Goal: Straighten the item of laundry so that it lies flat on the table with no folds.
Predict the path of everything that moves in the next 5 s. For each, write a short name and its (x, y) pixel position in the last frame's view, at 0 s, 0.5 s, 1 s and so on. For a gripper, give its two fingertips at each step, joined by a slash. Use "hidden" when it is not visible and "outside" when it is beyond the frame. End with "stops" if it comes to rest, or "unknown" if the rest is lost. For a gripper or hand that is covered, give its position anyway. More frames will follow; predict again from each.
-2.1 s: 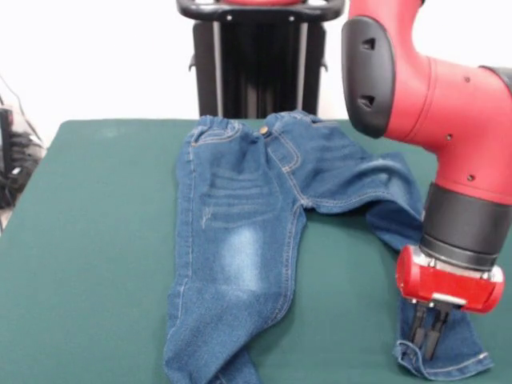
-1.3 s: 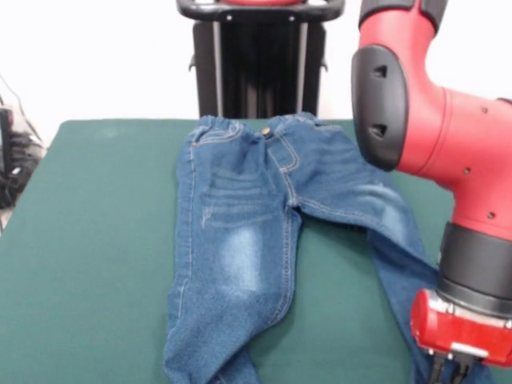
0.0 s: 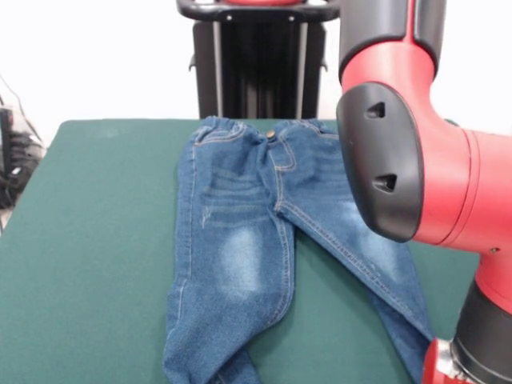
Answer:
gripper: outside outside outside outside outside/(495, 308) (499, 295)/(448, 278) (444, 294)/(402, 280) (389, 304)/(353, 293) (379, 311)/(345, 304) (391, 306)/(356, 301) (412, 274)/(374, 270)

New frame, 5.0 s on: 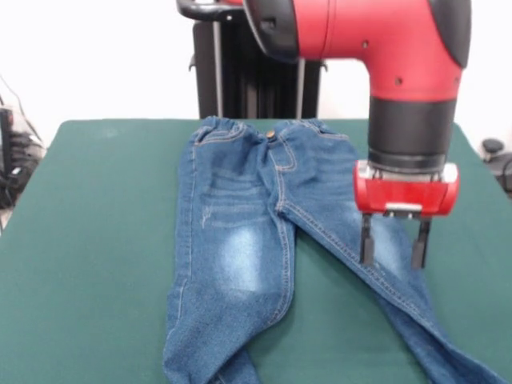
blue denim jeans: (301, 254) (301, 254) (301, 254) (301, 254) (303, 254) (304, 254) (296, 254) (250, 254) (196, 254) stops
gripper: (412, 274)/(374, 270) (411, 252)/(371, 248) (392, 256)/(354, 253) (387, 283)/(354, 282) (396, 302)/(367, 302) (390, 303)/(390, 303) (388, 302)/(388, 302) (285, 295)/(285, 295) (142, 279)/(142, 279) (164, 284)/(130, 279) (184, 289)/(149, 286)

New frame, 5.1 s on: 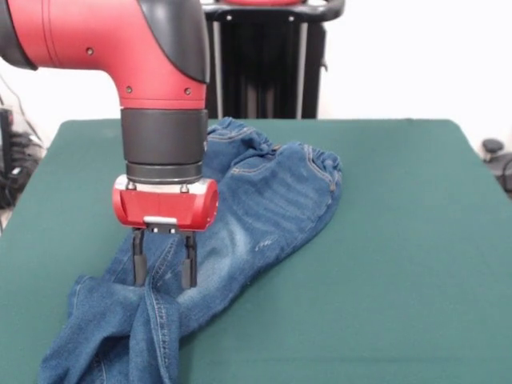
gripper: (185, 288)/(150, 285) (195, 263)/(160, 260) (209, 228)/(174, 224) (228, 206)/(191, 203) (270, 205)/(234, 202) (297, 227)/(264, 225) (281, 257)/(251, 255) (280, 262)/(256, 260) (272, 263)/(272, 263) (274, 246)/(274, 246) (306, 186)/(306, 186)

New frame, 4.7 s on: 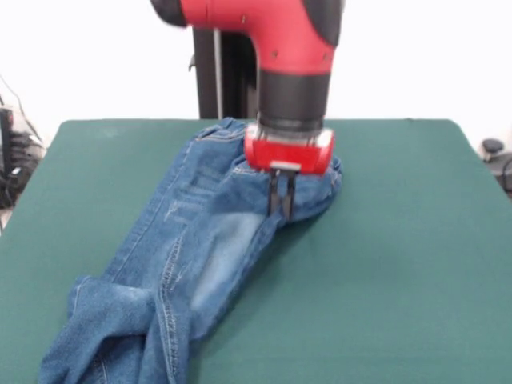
blue denim jeans: (195, 254) (211, 252) (218, 251) (222, 252) stops
gripper: (278, 223)/(278, 223) (321, 176)/(321, 176) (349, 161)/(349, 161) (347, 163)/(338, 162) (364, 168)/(330, 164) (366, 170)/(331, 166) (355, 188)/(319, 182) (315, 230)/(276, 221) (286, 296)/(246, 284) (286, 355)/(249, 343) (286, 370)/(250, 358)

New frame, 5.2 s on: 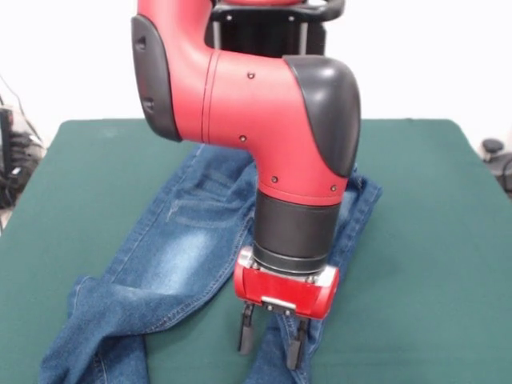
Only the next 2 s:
gripper: (286, 370)/(250, 358) (286, 364)/(246, 351) (295, 350)/(250, 336) (306, 349)/(261, 336) (305, 354)/(260, 341)

